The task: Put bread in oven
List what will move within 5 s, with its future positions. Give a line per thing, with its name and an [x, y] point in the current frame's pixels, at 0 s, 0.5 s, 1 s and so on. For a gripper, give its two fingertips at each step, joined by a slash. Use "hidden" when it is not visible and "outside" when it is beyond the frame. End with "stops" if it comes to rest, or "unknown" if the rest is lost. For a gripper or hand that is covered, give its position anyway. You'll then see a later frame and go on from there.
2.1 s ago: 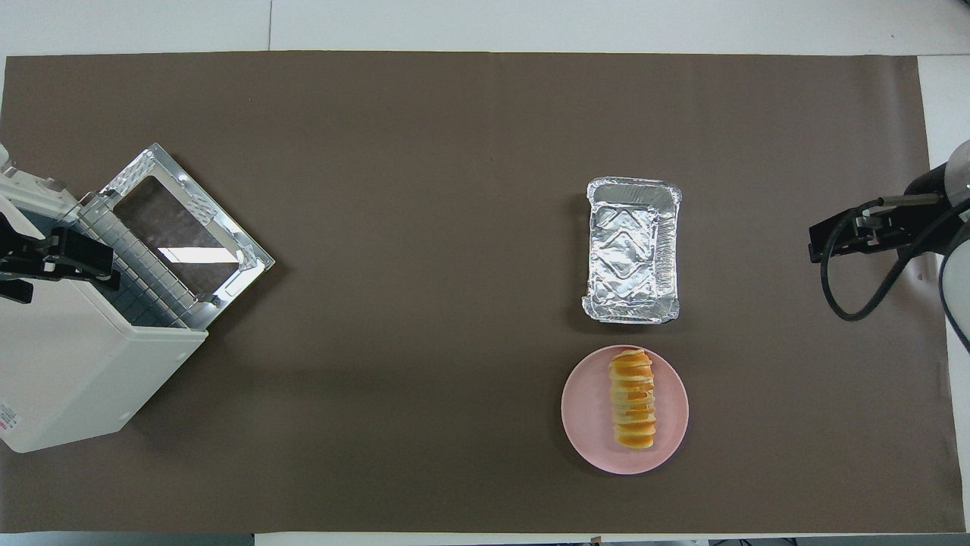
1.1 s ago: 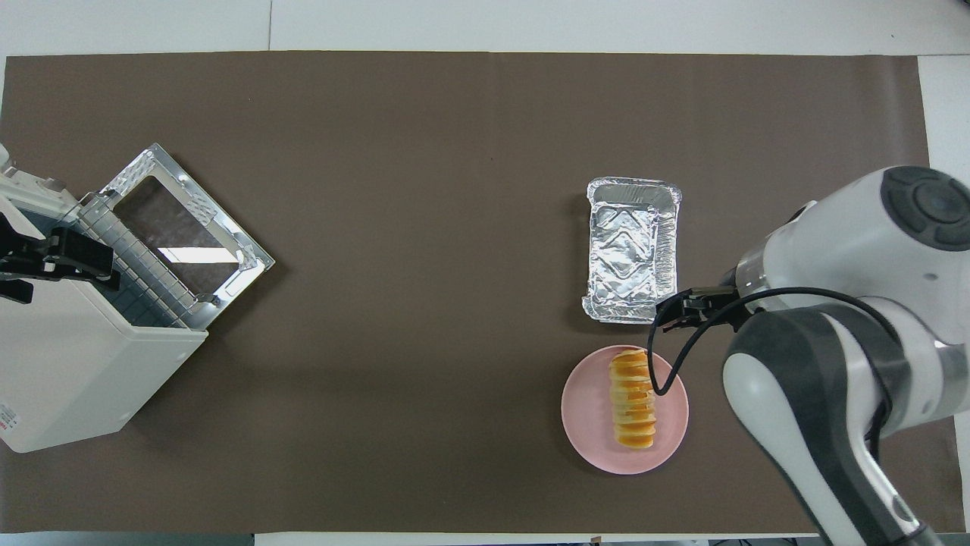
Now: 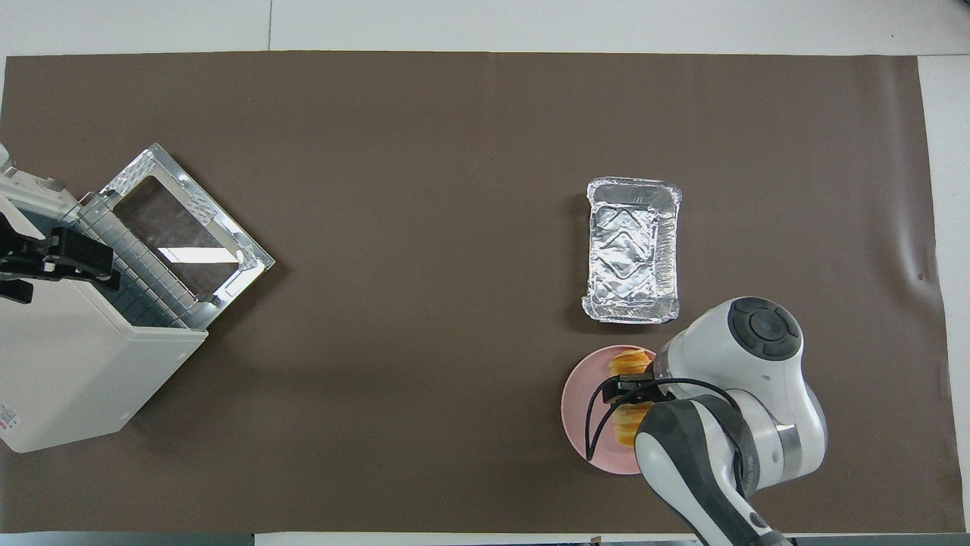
golden bread loaf: [632, 399] [629, 400] [627, 369] [617, 246] [609, 222] [609, 242] [613, 248] [614, 249] [614, 249] [617, 245] [593, 212]
aluminium foil tray: [632, 250] [632, 250] [632, 250] [632, 250] [632, 250] [629, 249] [632, 251] [632, 252] [633, 252] [636, 247] [607, 215]
robot's right gripper: [664, 402]/[614, 401] [643, 404]/[618, 402] [633, 375]/[626, 374] [626, 248]/[621, 248] [612, 227]/[608, 227] [613, 246]/[609, 246] [628, 249]/[614, 250] [699, 219]/[645, 224] [697, 263]/[660, 265] [675, 267]/[674, 267] [648, 235]/[647, 235]

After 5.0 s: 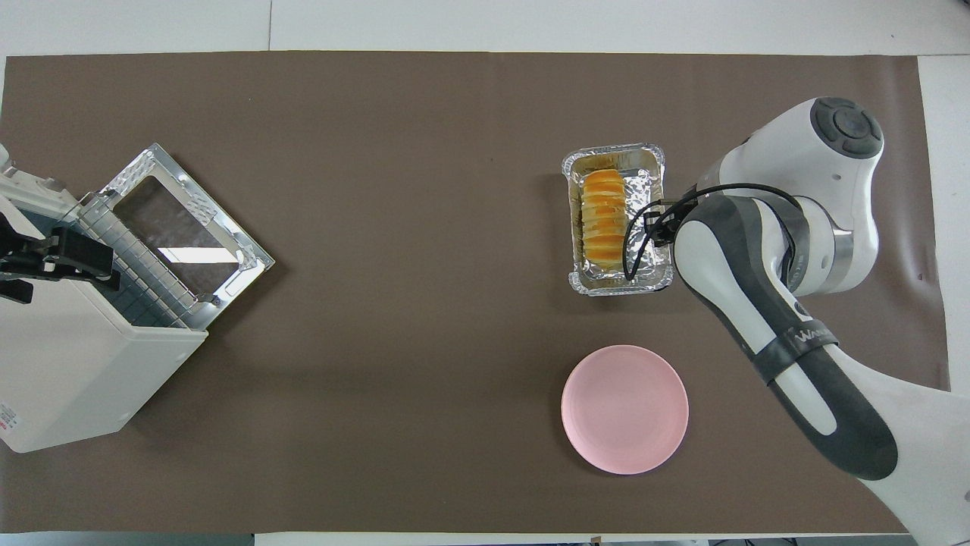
golden bread loaf: [603, 217] [508, 212] [416, 221] [397, 228] stops
aluminium foil tray: [617, 220] [519, 214] [422, 225] [401, 231] stops
robot's left gripper: [109, 281]/[26, 293] [109, 281]/[26, 293] [109, 281]/[26, 293] [109, 281]/[26, 293] [123, 273]/[40, 284] [240, 239]/[164, 240] [388, 217]/[326, 216] [451, 242]/[393, 234] [449, 241]/[394, 234] [462, 249]/[408, 243] [457, 252]/[432, 253]
robot's right gripper: [656, 240]/[655, 240] [513, 243]/[512, 243] [447, 253]/[446, 253] [440, 256]/[439, 256] [464, 263]/[429, 258] [560, 219]/[495, 216] [741, 223]/[671, 232] [830, 267]/[757, 278] [847, 263]/[777, 274] [859, 264]/[782, 276] [866, 258]/[789, 269]

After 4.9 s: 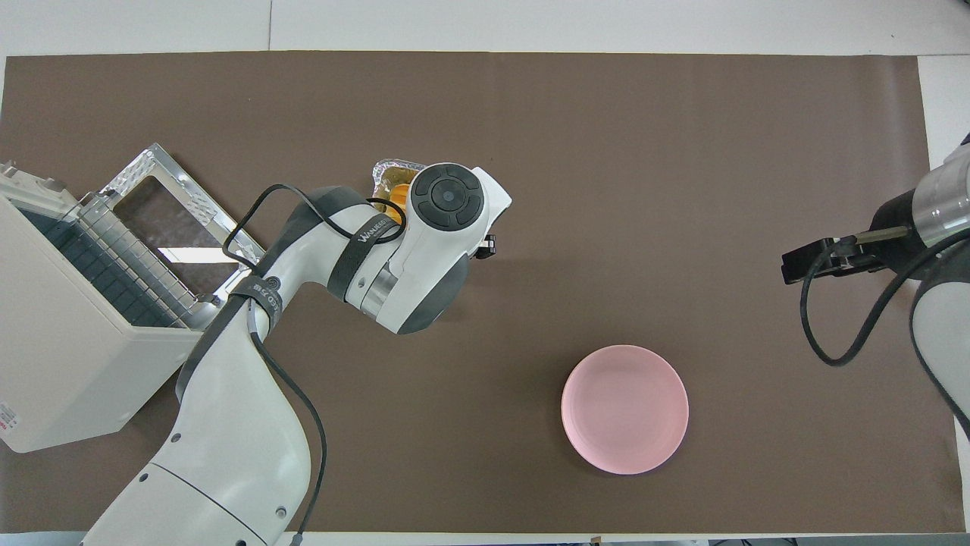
golden bread loaf: [400, 231] [389, 236] [288, 217] [196, 224] [140, 230] [108, 245] [90, 264] stops
aluminium foil tray: [406, 235] [398, 239] [295, 222] [199, 226] [141, 231] [113, 241] [97, 254] stops
robot's left gripper: [462, 252]/[427, 252] [438, 251]/[437, 251] [344, 207]/[343, 207] [229, 200]/[228, 201] [183, 196]/[182, 196] [138, 212]/[138, 213] [133, 232]/[132, 232] [131, 245]/[130, 245] [142, 243]/[118, 254] [174, 214]/[111, 239] [176, 173]/[106, 195]
robot's right gripper: [866, 263]/[789, 274] [876, 248]/[796, 259] [881, 244]/[800, 255] [893, 244]/[811, 254] [896, 244]/[813, 253] [897, 250]/[812, 248] stops

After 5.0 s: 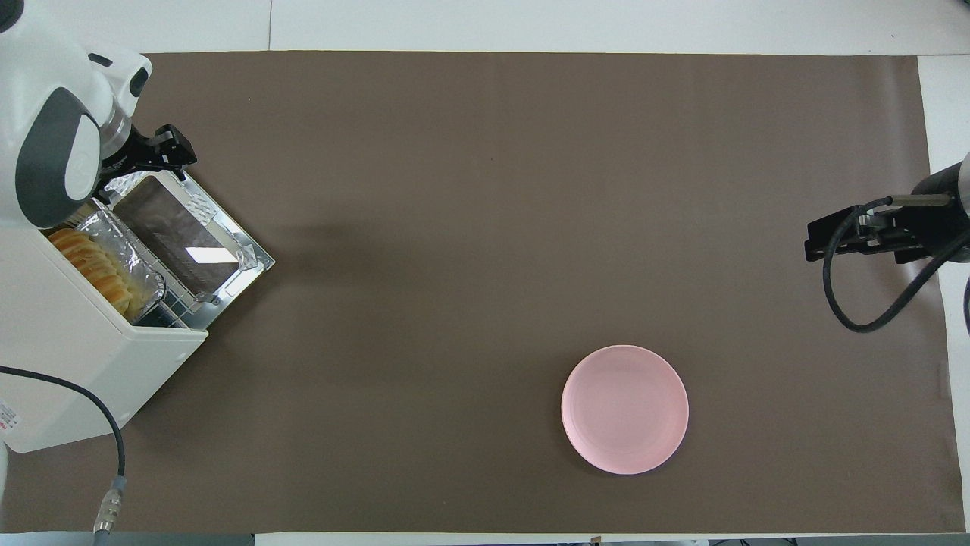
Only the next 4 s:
robot's left gripper: [175, 172]/[104, 195] [176, 186]/[101, 202] [131, 219]/[50, 232] [138, 238]/[58, 247] [142, 260]/[62, 268] [150, 270]/[72, 278] [151, 266]/[73, 273] [136, 255]/[55, 262] [131, 251]/[50, 258]

